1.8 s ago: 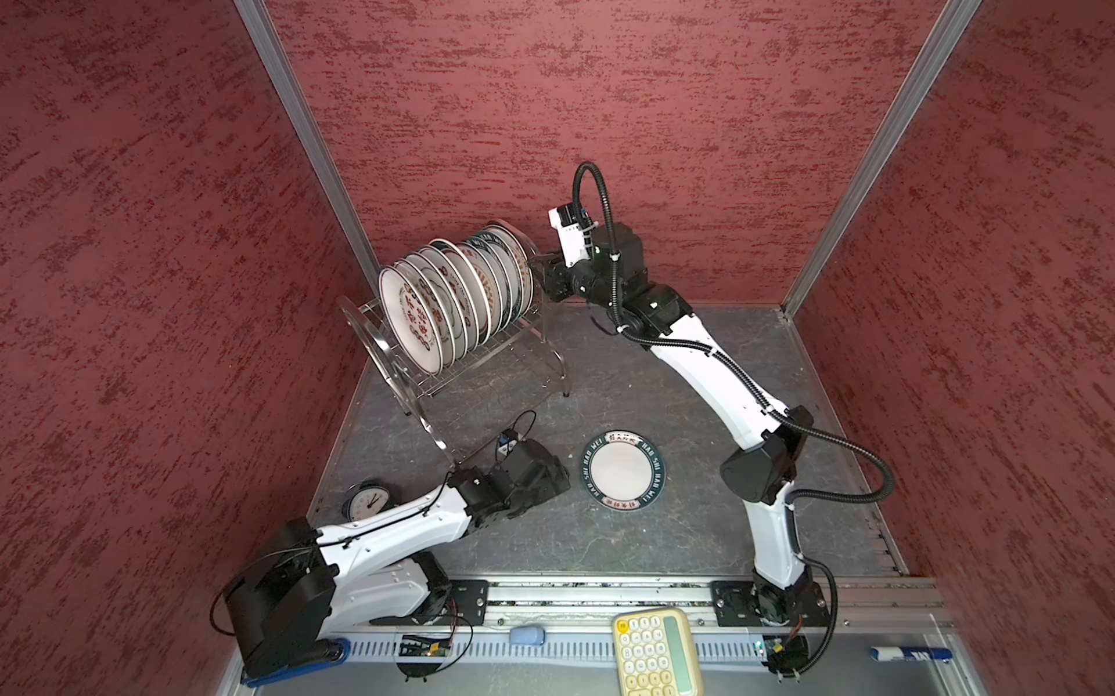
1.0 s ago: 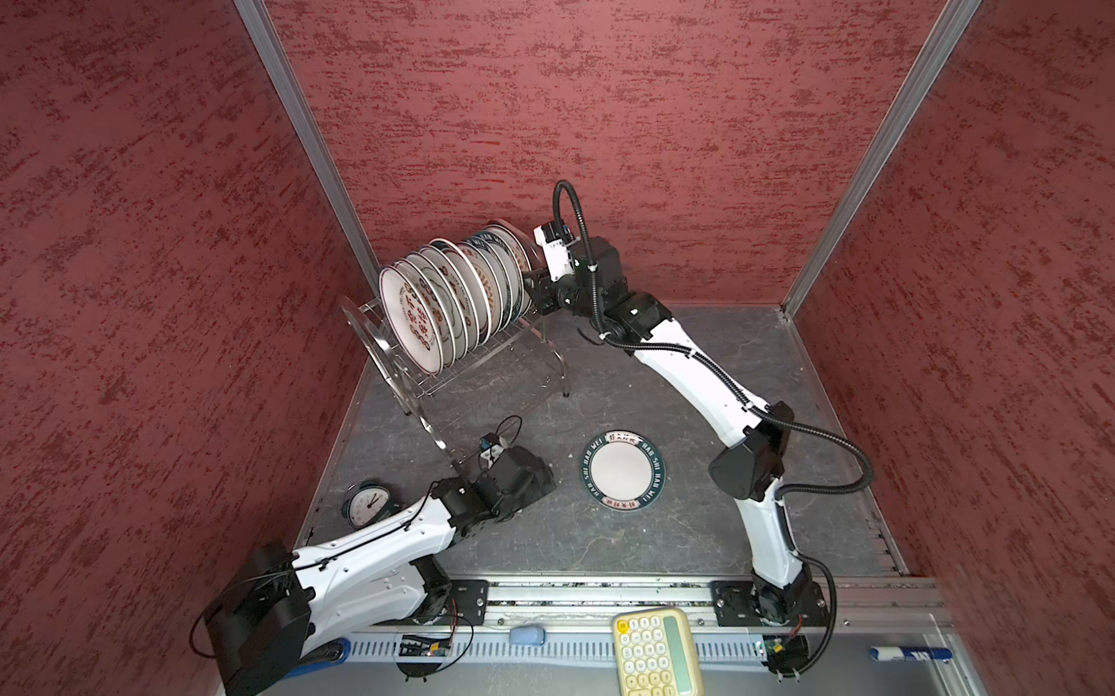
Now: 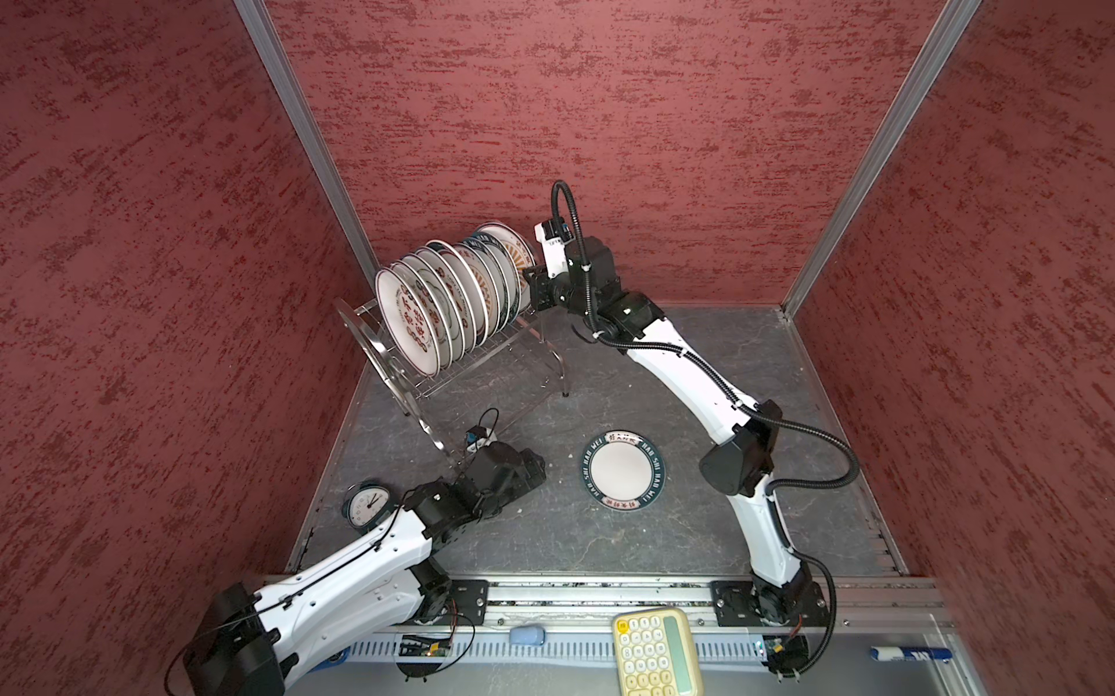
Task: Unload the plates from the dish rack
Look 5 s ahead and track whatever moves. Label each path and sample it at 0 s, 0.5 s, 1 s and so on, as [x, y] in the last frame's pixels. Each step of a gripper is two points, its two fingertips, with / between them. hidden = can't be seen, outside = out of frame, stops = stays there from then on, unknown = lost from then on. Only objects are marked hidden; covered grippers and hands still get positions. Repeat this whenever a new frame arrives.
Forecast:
white plate with orange sunburst: [505, 268] [504, 264] [504, 259] [507, 251] [516, 229] [542, 204] [572, 178] [686, 256] [697, 363] [652, 406] [638, 411]
robot's left gripper: [506, 483]/[542, 462] [504, 483]/[540, 461] [502, 483]/[538, 461] [496, 483]/[534, 461] [494, 484]/[532, 464] [496, 484]/[534, 464] [502, 480]/[540, 461] [518, 470]/[555, 454] [540, 463]/[577, 452] [570, 450]/[603, 440] [576, 450]/[605, 441]
robot's right gripper: [525, 272]/[528, 271] [527, 268]/[530, 267] [528, 264]/[531, 263] [537, 258]/[539, 257] [546, 243]/[548, 243] [560, 219]/[562, 219] [592, 195]/[595, 195] [712, 270]/[714, 271] [719, 377]/[721, 378] [671, 422]/[672, 422] [664, 415]/[665, 416]

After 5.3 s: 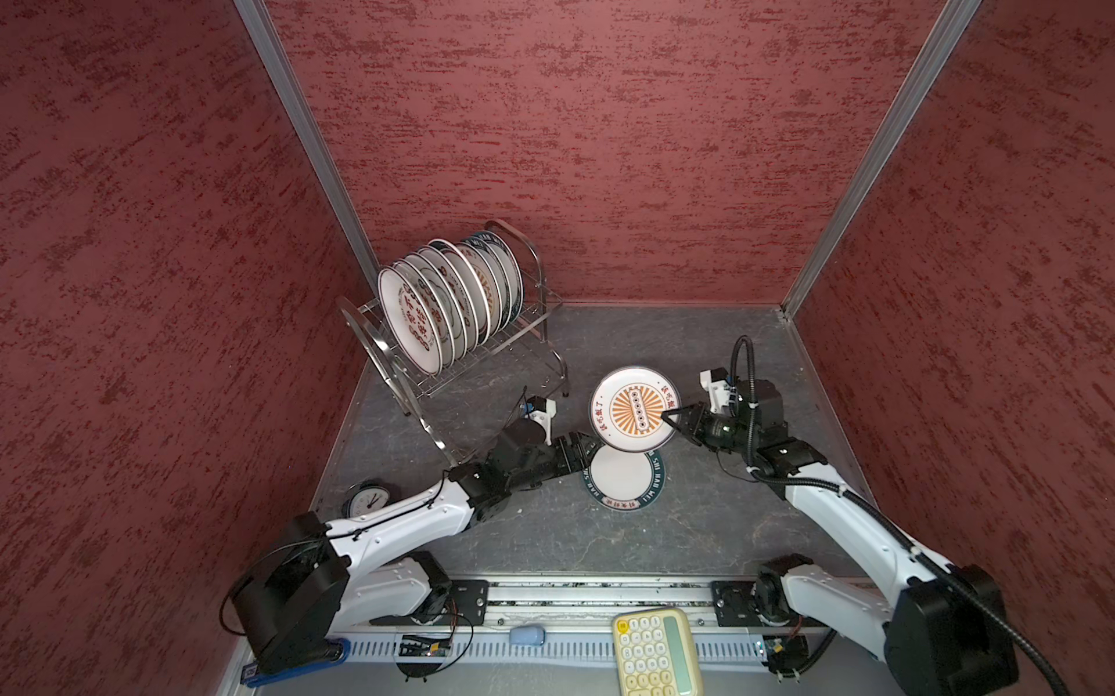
white plate with orange sunburst: [634, 409] [629, 416] [625, 424] [615, 445] [614, 462] [619, 466] stops
robot's left gripper: [573, 450]/[600, 442] [589, 430]/[606, 424] [604, 418]/[606, 417] [594, 443]/[596, 442] [592, 462]/[595, 460] [599, 462]/[606, 458] [592, 465]/[609, 459] [582, 469]/[607, 462] [573, 465]/[607, 458] [576, 464]/[614, 458] [547, 462]/[589, 452]
robot's right gripper: [661, 415]/[662, 416] [650, 426]/[651, 427] [648, 424]/[649, 426] [651, 422]/[666, 433] [669, 421]/[694, 434] [671, 422]/[699, 436] [673, 424]/[701, 438] [674, 425]/[703, 438] [673, 425]/[706, 440] [673, 372]/[710, 384] [601, 267]/[643, 262]

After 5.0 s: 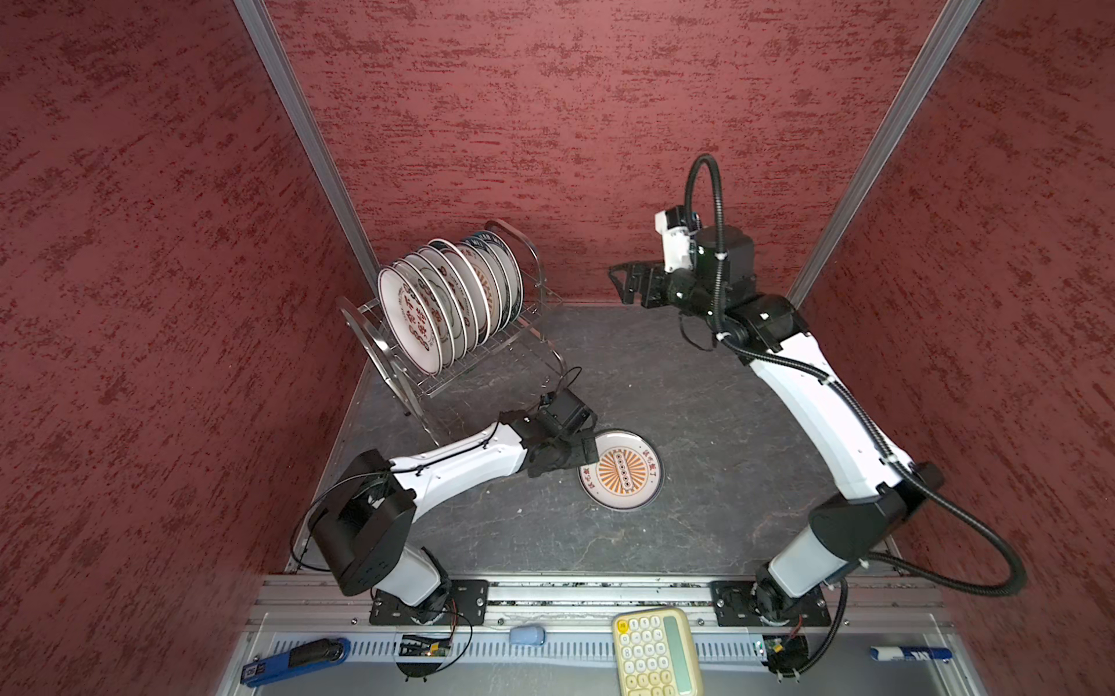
white plate with green lettered rim: [491, 277] [491, 277] [491, 277] [491, 277] [491, 277] [490, 277] [491, 274] [494, 268] [496, 266] [510, 244] [527, 215]
robot's left gripper: [549, 462]/[592, 452] [516, 474]/[559, 459] [506, 480]/[547, 464] [499, 485]/[541, 468] [499, 486]/[539, 468] [499, 485]/[540, 466] [499, 483]/[539, 464] [502, 481]/[540, 462] stops
robot's right gripper: [610, 271]/[651, 267] [532, 269]/[568, 258] [528, 272]/[551, 266] [524, 273]/[543, 268] [517, 281]/[531, 277] [507, 285]/[517, 283] [512, 283]/[517, 282] [518, 277]/[520, 277] [522, 274]/[524, 274] [533, 262]/[535, 261] [547, 233]/[549, 233]

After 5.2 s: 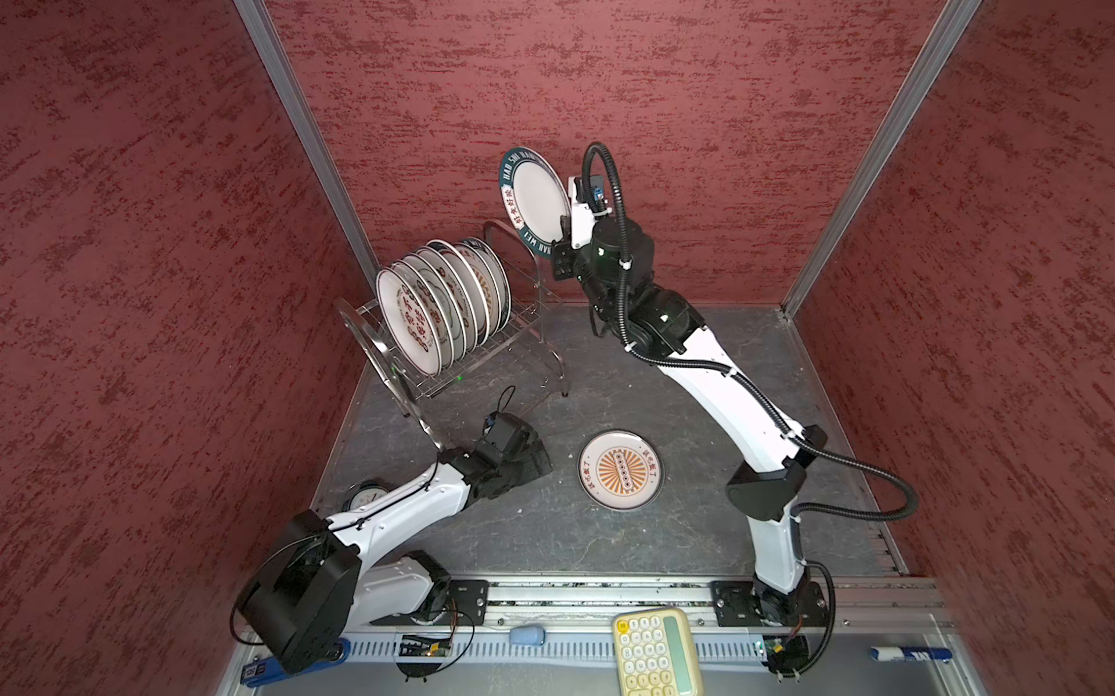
white plate with green lettered rim: [535, 202] [643, 258] [668, 333] [641, 400] [616, 409] [604, 411] [599, 413] [598, 417] [592, 435] [594, 450] [603, 460]
robot's left gripper: [510, 477]/[548, 460] [521, 473]/[560, 459] [542, 468]/[582, 457] [554, 463]/[592, 453] [563, 450]/[595, 438] [576, 439]/[591, 432] [582, 430]/[587, 427] [584, 431]/[586, 430] [572, 453]/[574, 452] [575, 464]/[577, 463] [584, 478]/[587, 476]
robot's right gripper: [569, 217]/[572, 216] [668, 261]/[671, 261] [703, 362]/[706, 362] [665, 412]/[666, 413] [641, 420]/[643, 420] [628, 427]/[629, 427] [624, 419]/[625, 420] [616, 421]/[625, 429] [644, 407]/[674, 422] [660, 418]/[697, 434] [663, 419]/[700, 434]

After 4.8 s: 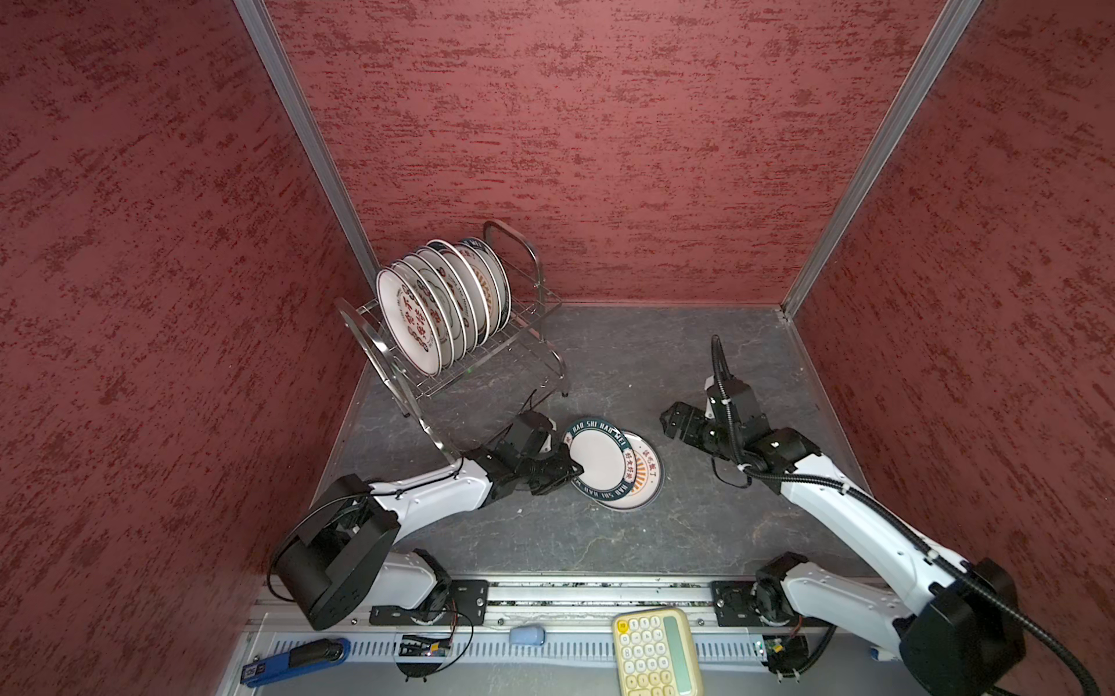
white plate with green lettered rim: [599, 458] [610, 464] [614, 467] stops
robot's left gripper: [581, 472]/[583, 471] [593, 478]/[597, 476] [588, 483]/[603, 475] [576, 489]/[598, 479] [574, 484]/[601, 475] [579, 481]/[612, 474] [583, 481]/[621, 474] [582, 483]/[623, 477] [548, 465]/[592, 455] [526, 465]/[570, 451] [511, 467]/[555, 451]
robot's right gripper: [662, 417]/[699, 433] [664, 418]/[701, 433] [666, 422]/[703, 437] [668, 424]/[706, 439] [670, 424]/[707, 439] [675, 427]/[713, 442] [682, 429]/[720, 445] [686, 429]/[724, 444] [669, 325]/[708, 331] [559, 277]/[599, 271] [517, 290]/[549, 283]

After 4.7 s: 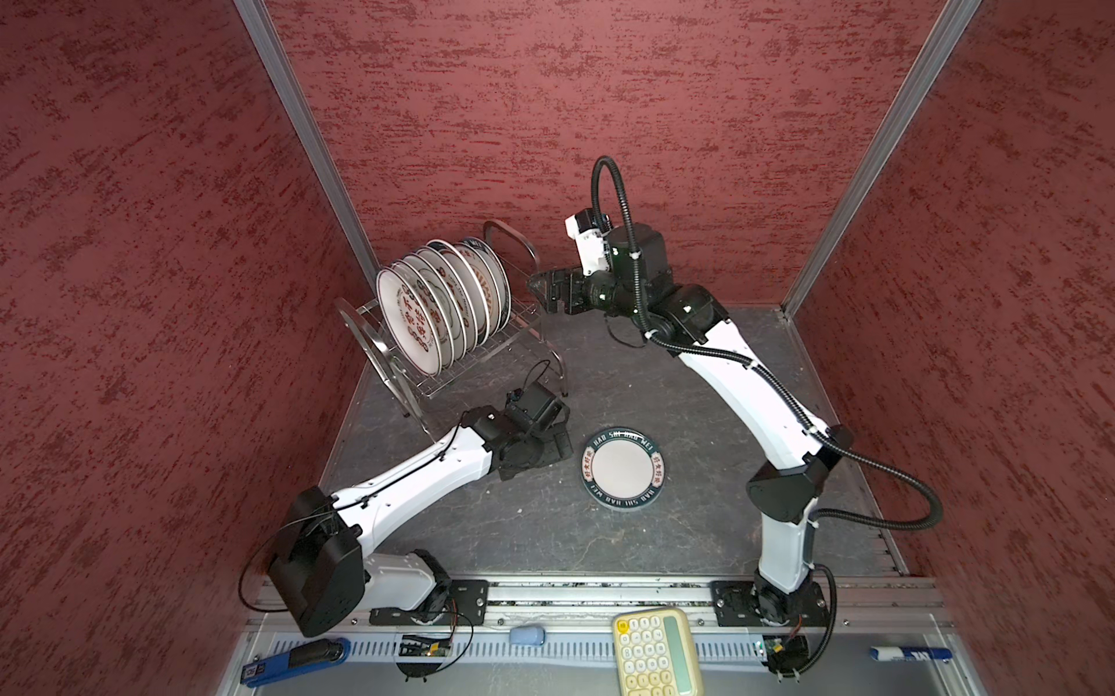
white plate with green lettered rim: [479, 285] [479, 285] [479, 285] [479, 285] [479, 285] [477, 285] [482, 278] [481, 275] [523, 271] [575, 267] [627, 262]
robot's left gripper: [521, 463]/[565, 448] [503, 471]/[548, 457] [488, 472]/[532, 455] [485, 472]/[529, 454] [480, 477]/[524, 459] [476, 482]/[521, 464] [473, 488]/[517, 470] [474, 487]/[518, 469] [475, 488]/[519, 470] [480, 485]/[523, 468] [495, 477]/[536, 462]
robot's right gripper: [530, 280]/[569, 272] [514, 288]/[543, 282] [509, 289]/[532, 285] [504, 291]/[522, 288] [500, 294]/[513, 292] [496, 293]/[503, 292] [502, 288]/[505, 287] [502, 284]/[505, 283] [516, 271]/[519, 271] [544, 232]/[547, 232] [632, 261]/[635, 261]

